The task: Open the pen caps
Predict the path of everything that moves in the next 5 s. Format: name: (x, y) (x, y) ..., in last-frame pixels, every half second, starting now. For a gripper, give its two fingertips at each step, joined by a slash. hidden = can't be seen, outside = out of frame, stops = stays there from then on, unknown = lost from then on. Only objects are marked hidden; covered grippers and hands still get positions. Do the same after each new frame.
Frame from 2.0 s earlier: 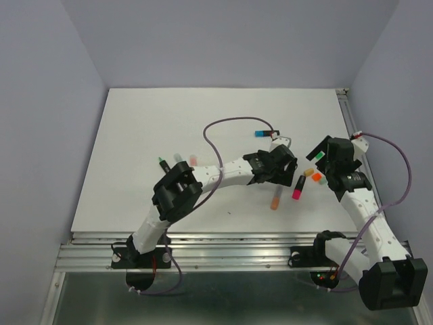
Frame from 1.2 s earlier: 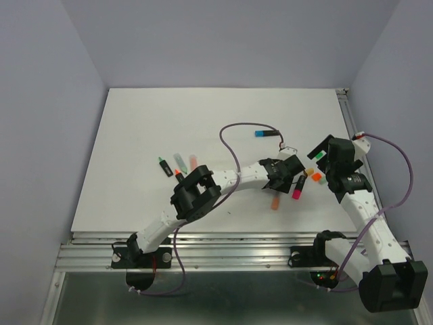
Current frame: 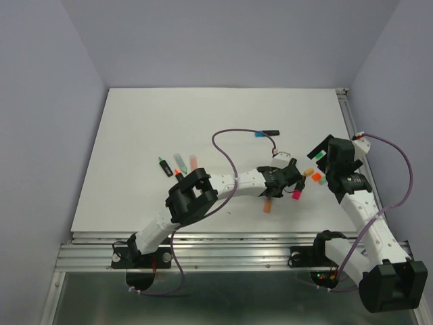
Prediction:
grey highlighter with orange tip: (271, 196) (241, 181) (226, 165) (230, 166) hidden hidden (198, 139) (198, 149) (199, 168) (204, 174) (222, 175)
pale orange cap: (268, 207) (241, 192) (230, 177) (234, 177) (232, 181) (226, 195) (219, 209) hidden hidden hidden hidden
robot's left gripper: (268, 190)/(274, 191) (230, 165)/(237, 165) (222, 155)/(229, 154) (228, 159)/(234, 157) (228, 161)/(233, 159) (225, 160)/(231, 158) (197, 135)/(202, 131) (195, 140)/(201, 137) (195, 162)/(200, 160) (189, 170)/(205, 165) (197, 166)/(218, 162)
robot's right gripper: (316, 151)/(334, 167) (291, 153)/(309, 162) (239, 188)/(252, 182) (226, 188)/(241, 182) (226, 182)/(231, 180) (227, 182)/(230, 181) (211, 216)/(213, 215) (231, 204)/(234, 204) (272, 182)/(276, 184) (284, 180)/(288, 182) (299, 165)/(303, 167)

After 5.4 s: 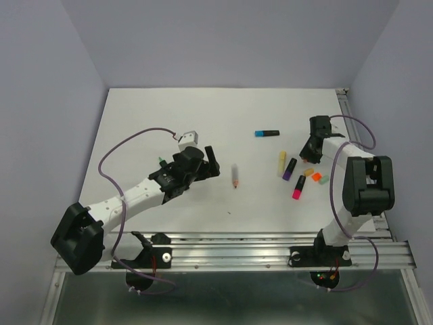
black highlighter with purple tip: (290, 169) (290, 169) (290, 169) (290, 169) (290, 169) (290, 169) (291, 171) (289, 170) (284, 171) (278, 171) (274, 174)
robot's left gripper: (197, 169)/(218, 165) (198, 171)/(219, 168) (201, 173)/(222, 170) (204, 174)/(225, 172) (203, 172)/(224, 171) (202, 172)/(223, 170) (200, 173)/(222, 171) (229, 175)/(249, 179) (263, 180)/(282, 187) (269, 182)/(281, 186) (272, 186)/(274, 186)
robot's right gripper: (304, 158)/(308, 160) (304, 156)/(313, 161) (299, 145)/(318, 155) (290, 151)/(307, 159) (287, 162)/(299, 168) (290, 163)/(299, 167) (291, 162)/(294, 164) (284, 157)/(288, 159) (276, 164)/(280, 167) (275, 167)/(278, 170) (273, 166)/(277, 169)

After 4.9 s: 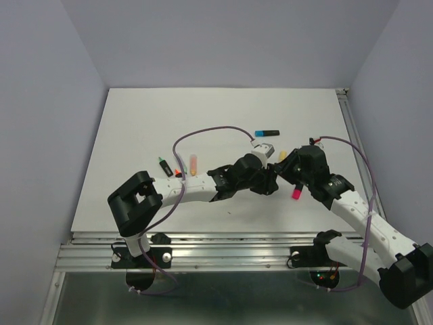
black highlighter with purple tip: (275, 172) (271, 180) (272, 198) (271, 195) (263, 174) (264, 174) (259, 173) (255, 192) (259, 191) (263, 176) (265, 176)
robot's left gripper: (271, 185)/(278, 187) (271, 182)/(275, 183) (269, 208)/(272, 209) (266, 214)/(270, 215) (264, 180)/(268, 181) (265, 179)/(268, 180) (263, 182)/(266, 182) (257, 217)/(260, 218) (255, 204)/(258, 205) (257, 189)/(261, 190) (262, 188)/(266, 189)
robot's right gripper: (273, 167)/(277, 170) (274, 161)/(278, 164) (290, 142)/(290, 142) (291, 135)/(295, 138) (259, 158)/(271, 163) (257, 163)/(259, 165) (256, 161)/(257, 162) (277, 115)/(277, 115) (271, 132)/(281, 136) (260, 166)/(271, 169) (258, 173)/(263, 175)

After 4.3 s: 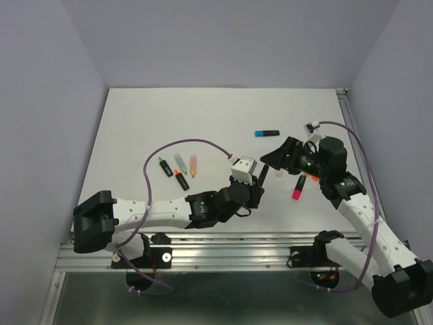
black highlighter with purple tip: (262, 177) (264, 176) (267, 176) (266, 177) (264, 175) (263, 173) (262, 171) (262, 169) (259, 165) (255, 158) (266, 140)
purple cap: hidden hidden hidden hidden hidden hidden hidden (258, 181) (255, 182) (251, 184) (237, 187)
robot's left gripper: (259, 187)/(263, 189) (259, 188)/(264, 189) (265, 186)/(270, 187) (267, 188)/(270, 189) (266, 187)/(268, 188) (265, 186)/(267, 186) (261, 186)/(268, 188) (259, 185)/(265, 187) (260, 183)/(264, 184) (257, 184)/(259, 184) (244, 205)/(246, 205)
robot's right gripper: (261, 157)/(273, 161) (259, 171)/(268, 175) (258, 171)/(262, 173) (260, 169)/(260, 170) (259, 169)/(259, 169) (258, 167)/(258, 167) (258, 162)/(258, 163) (256, 163)/(256, 163) (254, 163)/(254, 163) (250, 159)/(251, 160) (262, 114)/(263, 116)

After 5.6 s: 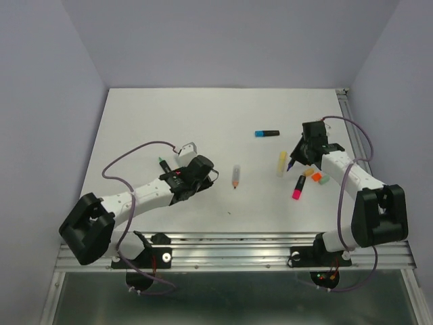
pale yellow highlighter: (281, 165) (281, 165) (281, 165) (281, 165) (281, 165) (279, 168) (275, 174) (263, 181) (246, 185) (241, 191) (234, 203)
yellow cap: (282, 156) (282, 156) (282, 156) (282, 156) (282, 156) (280, 159) (275, 165) (263, 172) (248, 176) (248, 176) hidden
robot's left gripper: (205, 180)/(209, 179) (202, 179)/(207, 178) (198, 181)/(210, 178) (197, 173)/(218, 168) (200, 175)/(220, 171) (201, 175)/(221, 171) (200, 176)/(220, 172) (222, 184)/(239, 186) (240, 188)/(254, 191) (246, 188)/(248, 188) (237, 204)/(239, 204)
robot's right gripper: (292, 155)/(295, 156) (299, 163)/(302, 164) (296, 160)/(301, 162) (283, 145)/(302, 153) (271, 152)/(289, 157) (271, 151)/(288, 155) (279, 154)/(283, 156) (259, 164)/(263, 164) (245, 173)/(247, 174) (244, 172)/(247, 173) (254, 142)/(257, 144)

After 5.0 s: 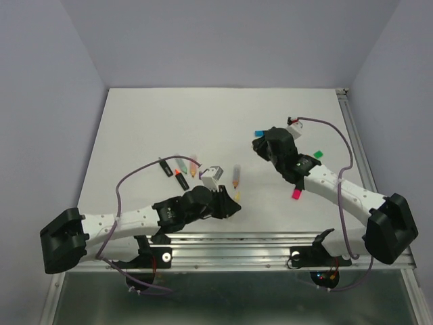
purple cap: (202, 175) hidden hidden hidden (201, 140) stops
pale yellow highlighter: (234, 203) (217, 196) (211, 192) (210, 190) (213, 190) (214, 190) (214, 190) hidden hidden hidden hidden
black highlighter with pink cap: (298, 187) (298, 187) (298, 187) (298, 187) (298, 187) (298, 187) (293, 187) (277, 190) (270, 191) (270, 187) (270, 186)
robot's left gripper: (237, 204)/(239, 204) (221, 199)/(224, 198) (204, 185)/(207, 185) (196, 184)/(215, 182) (194, 180)/(215, 177) (192, 186)/(212, 183) (201, 186)/(219, 184) (246, 193)/(265, 196) (263, 194)/(279, 199) (269, 199)/(275, 201) (267, 202)/(271, 203)
robot's right gripper: (254, 141)/(257, 144) (284, 135)/(287, 138) (298, 162)/(302, 164) (297, 161)/(310, 168) (296, 169)/(315, 181) (296, 181)/(306, 186) (293, 183)/(298, 186) (273, 182)/(277, 184) (268, 181)/(272, 183) stops

